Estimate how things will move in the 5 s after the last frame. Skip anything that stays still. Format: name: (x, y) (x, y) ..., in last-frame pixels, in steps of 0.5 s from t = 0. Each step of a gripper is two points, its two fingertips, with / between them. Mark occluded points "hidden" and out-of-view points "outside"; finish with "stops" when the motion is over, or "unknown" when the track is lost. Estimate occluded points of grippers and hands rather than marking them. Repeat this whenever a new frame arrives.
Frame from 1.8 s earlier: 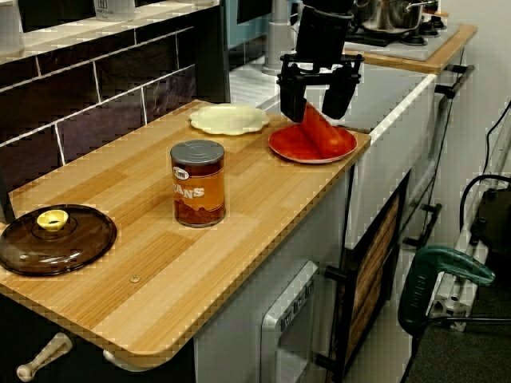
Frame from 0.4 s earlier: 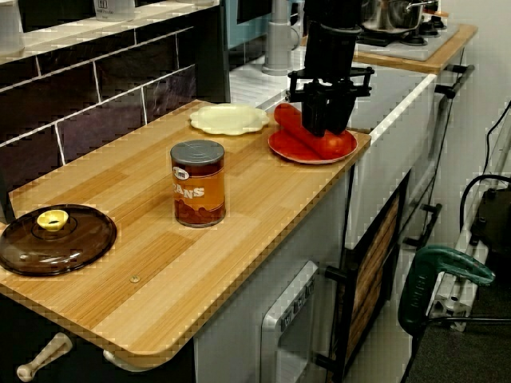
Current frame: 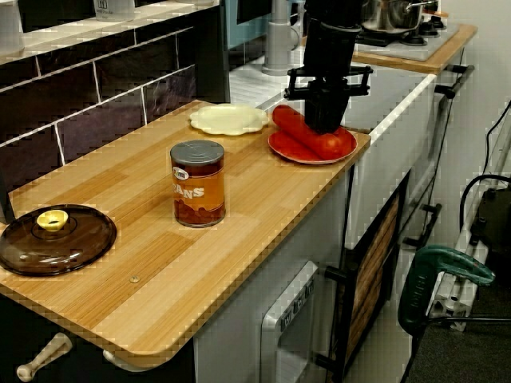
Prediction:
red toy sausage: (306, 133) (308, 131) (307, 131) (305, 132) (307, 118) (309, 101) (298, 89) (268, 87) (237, 84) (230, 93) (230, 105)
black robot gripper: (319, 132)/(329, 130) (310, 135)/(332, 131) (303, 141)/(331, 134) (297, 147)/(330, 137) (296, 134)/(328, 123) (297, 115)/(327, 104) (285, 104)/(313, 93) (255, 103)/(282, 92) (224, 102)/(250, 91) (216, 108)/(243, 98) (220, 113)/(249, 102)

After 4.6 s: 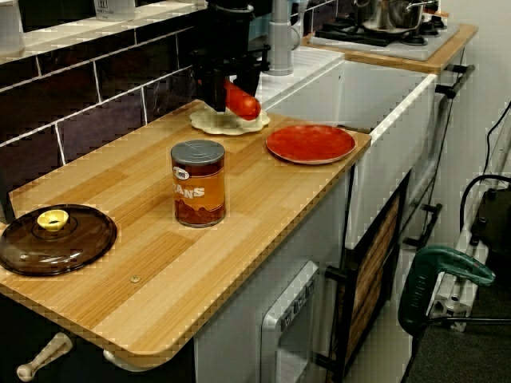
red toy sausage: (232, 96) (230, 108) (228, 120) (228, 124) stops
can of beans: (198, 184) (198, 184) (198, 184) (198, 184) (198, 184) (198, 184) (198, 184) (198, 184) (198, 184) (193, 181) (184, 176)
black robot gripper: (218, 110)/(244, 101) (221, 113)/(250, 103) (223, 116)/(256, 105) (227, 115)/(262, 103) (233, 112)/(269, 97) (226, 117)/(266, 99) (211, 126)/(256, 106) (202, 143)/(251, 121) (217, 187)/(266, 167) (217, 214)/(262, 195) (205, 229)/(248, 210)

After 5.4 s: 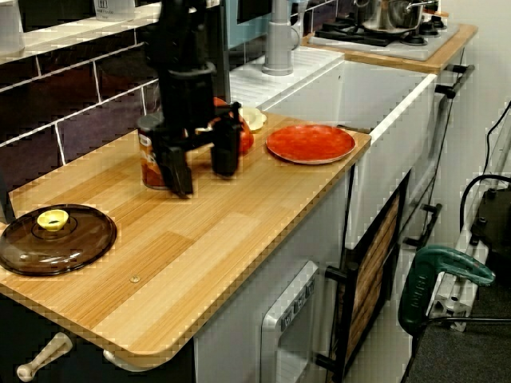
can of beans: (163, 152) (158, 145) (153, 139) stops
black robot gripper: (184, 195)/(224, 175) (180, 188)/(219, 167) (175, 181)/(214, 160) (158, 192)/(201, 171) (141, 204)/(189, 183) (100, 206)/(161, 192) (58, 203)/(131, 198) (38, 203)/(112, 202) (29, 213)/(103, 210) (26, 223)/(96, 218) (35, 222)/(86, 218)

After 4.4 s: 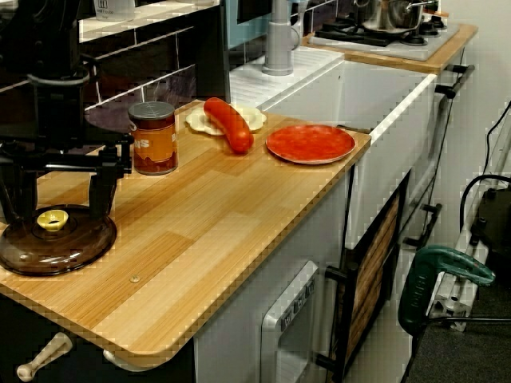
black robot gripper: (24, 223)/(98, 218) (33, 222)/(88, 218) (42, 222)/(78, 219) (51, 221)/(68, 219) (45, 223)/(84, 219) (37, 224)/(103, 218) (37, 225)/(105, 218) (37, 226)/(107, 217) (29, 222)/(99, 214) (20, 218)/(88, 210) (11, 214)/(76, 206)

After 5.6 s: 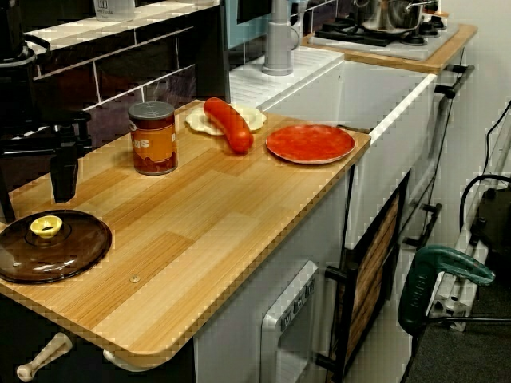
brown glass lid with yellow knob: (50, 246) (50, 246) (52, 246) (58, 245) (63, 245) (67, 245) (69, 245) (71, 244) (78, 243) (95, 233) (154, 199)
black robot gripper: (0, 208)/(63, 201) (3, 222)/(73, 215) (6, 230)/(78, 223) (8, 230)/(79, 224) (10, 230)/(80, 225) (17, 232)/(85, 226) (27, 233)/(94, 227) (37, 235)/(103, 227) (52, 233)/(102, 226) (73, 221)/(110, 216) (134, 186)/(170, 184)

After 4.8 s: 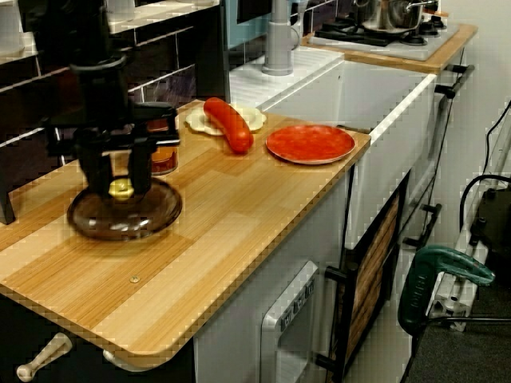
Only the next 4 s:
brown glass lid with yellow knob: (125, 207) (199, 188) (243, 179) (241, 188) (239, 196) stops
black robot gripper: (102, 194)/(140, 191) (181, 174)/(217, 173) (225, 165)/(262, 165) (219, 173)/(260, 173) (212, 180)/(259, 180) (222, 169)/(269, 165) (231, 158)/(279, 149) (234, 142)/(280, 133) (233, 124)/(274, 115)

